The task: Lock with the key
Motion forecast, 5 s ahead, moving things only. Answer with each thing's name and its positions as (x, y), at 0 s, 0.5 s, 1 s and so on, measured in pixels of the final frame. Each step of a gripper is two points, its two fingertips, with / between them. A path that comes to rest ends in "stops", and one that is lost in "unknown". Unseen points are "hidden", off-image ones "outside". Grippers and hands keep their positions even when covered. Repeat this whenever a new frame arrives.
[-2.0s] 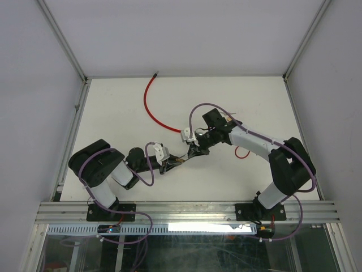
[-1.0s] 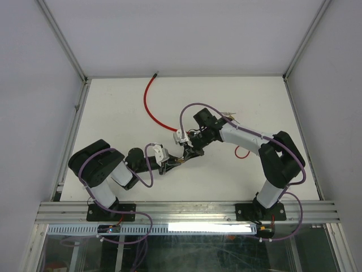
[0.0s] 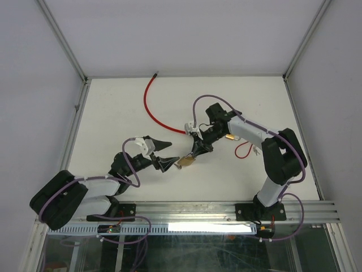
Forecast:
large brass padlock: (187, 160) (198, 154) (200, 153) (200, 152) (200, 152) (200, 152) (201, 150) (208, 142) (208, 141) (206, 140) (205, 137)
silver padlock keys: (178, 166) (193, 160) (194, 160) (194, 159) (194, 159) (193, 159) (192, 158) (187, 160) (175, 149) (171, 140) (175, 128)
robot's left gripper: (172, 144)/(179, 157) (168, 147)/(177, 160) (171, 152)/(178, 163) (179, 158)/(185, 171) (184, 154)/(190, 163) (191, 153)/(194, 160) (195, 156)/(195, 157) (186, 158)/(186, 159) (175, 147)/(175, 147) (166, 140)/(166, 140) (170, 130)/(170, 130)
robot's right gripper: (191, 156)/(191, 156) (203, 149)/(203, 149) (205, 148)/(205, 148) (205, 147)/(205, 147) (205, 147)/(205, 147) (205, 147)/(205, 147) (205, 147)/(205, 147) (212, 139)/(212, 139) (214, 136)/(214, 136) (211, 137)/(211, 136) (210, 134)/(210, 134)

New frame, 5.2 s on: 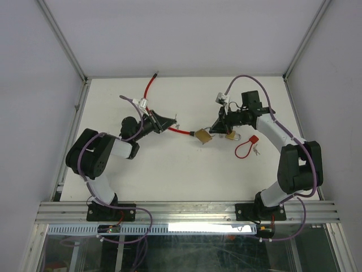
large brass padlock: (204, 135) (203, 122) (197, 115) (200, 116) (199, 115) (199, 115) (199, 115) hidden hidden hidden hidden
silver padlock keys: (176, 123) (181, 111) (184, 116) (183, 115) (183, 115) (183, 115) (183, 115) (183, 115) hidden hidden hidden
robot's left gripper: (175, 120)/(176, 120) (180, 107)/(180, 106) (183, 109)/(184, 108) (173, 107)/(178, 106) (151, 116)/(165, 121) (147, 126)/(160, 134) (146, 130)/(159, 136) (145, 130)/(159, 136) (145, 132)/(159, 137) (144, 132)/(158, 137) (140, 134)/(155, 136)
robot's right gripper: (210, 131)/(210, 130) (208, 118)/(208, 118) (203, 110)/(203, 110) (203, 108)/(211, 107) (208, 104)/(218, 97) (203, 117)/(207, 99) (194, 131)/(200, 114) (193, 128)/(199, 113) (184, 134)/(188, 125) (184, 135)/(185, 131) (183, 136)/(183, 135)

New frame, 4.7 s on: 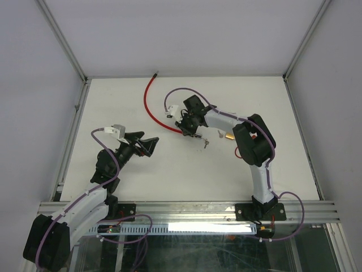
long red cable lock: (157, 121) (155, 123) (149, 130) (148, 133) (147, 135) (147, 134) (145, 122) (149, 108) (156, 97) (164, 90) (173, 87)
robot's left gripper: (143, 132)/(158, 137) (140, 135)/(154, 136) (143, 135)/(152, 130) (142, 134)/(149, 125) (145, 134)/(150, 126) (146, 126)/(147, 125) (144, 112)/(146, 112) (150, 93)/(151, 93) (162, 98)/(163, 98) (162, 102)/(163, 103) (164, 106)/(165, 108)
robot's right gripper: (184, 134)/(185, 133) (180, 135)/(180, 134) (175, 140)/(175, 139) (173, 143)/(173, 142) (171, 145)/(171, 144) (170, 147)/(170, 146) (170, 147)/(170, 141) (182, 140)/(177, 127) (179, 151)/(166, 139) (207, 102)/(210, 84) (205, 95)/(209, 78)

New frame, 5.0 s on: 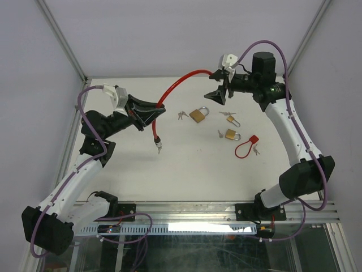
long red cable lock: (173, 87) (179, 90) (183, 86) (187, 83) (190, 67) (189, 63) (190, 63) (188, 69) (180, 79) (168, 64) (164, 56)
robot's left gripper: (164, 106)/(165, 108) (166, 107)/(166, 109) (165, 107)/(166, 109) (163, 108)/(167, 114) (155, 112)/(162, 121) (162, 120)/(161, 121) (175, 109)/(166, 96) (164, 100)/(153, 85) (148, 79)/(148, 78) (152, 45)/(153, 45) (168, 53)/(168, 54)
robot's right gripper: (205, 95)/(209, 78) (209, 89)/(215, 72) (208, 94)/(208, 92) (215, 87)/(216, 85) (218, 79)/(218, 78) (217, 76)/(218, 75) (216, 79)/(217, 78) (217, 89)/(218, 87) (218, 110)/(218, 108) (211, 137)/(210, 125) (212, 110)/(213, 87)

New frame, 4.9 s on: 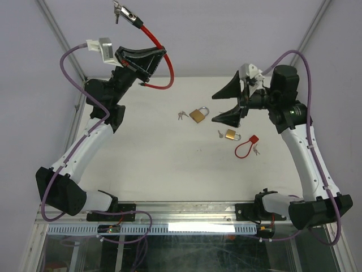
long red cable lock: (162, 51) (179, 85) (187, 88) (189, 92) (190, 95) (191, 95) (185, 92) (183, 86) (186, 79) (187, 73) (186, 74)
robot's left gripper: (164, 48)/(165, 49) (179, 76)/(180, 77) (190, 87)/(190, 88) (191, 87)/(192, 92) (197, 89)/(199, 98) (201, 88)/(202, 90) (191, 87)/(191, 89) (189, 57)/(190, 59) (196, 50)/(197, 51) (198, 55)/(198, 56) (199, 61)/(199, 61)
robot's right gripper: (212, 118)/(212, 97) (196, 94)/(194, 75) (184, 75)/(185, 63) (180, 76)/(180, 75) (180, 81)/(180, 80) (181, 80)/(181, 78) (215, 92)/(216, 68) (200, 157)/(193, 132) (191, 167)/(180, 158) (180, 143)/(176, 140) (170, 136)/(168, 136)

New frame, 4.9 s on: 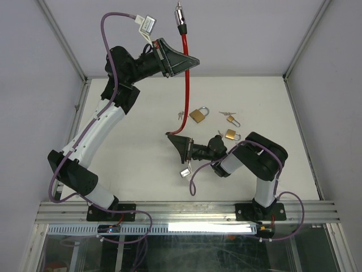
long red cable lock: (187, 73) (182, 76) (182, 80) (182, 83) (184, 90) (186, 96) (184, 98) (176, 105) (181, 131) (183, 149) (183, 153)
robot's left gripper: (199, 61)/(199, 61) (193, 57)/(193, 57) (193, 59)/(193, 59) (193, 63)/(193, 63) (193, 63)/(193, 62) (189, 66)/(189, 66) (173, 76)/(174, 78) (169, 91)/(170, 93) (173, 107)/(174, 109) (173, 123)/(174, 125) (175, 128)/(176, 130)
robot's right gripper: (170, 136)/(168, 136) (175, 140)/(173, 140) (174, 139)/(172, 139) (166, 140)/(164, 140) (164, 141)/(163, 141) (162, 146)/(162, 145) (170, 142)/(170, 140) (193, 123)/(193, 121) (193, 129)/(194, 128) (195, 133)/(196, 131) (195, 137)/(196, 135)

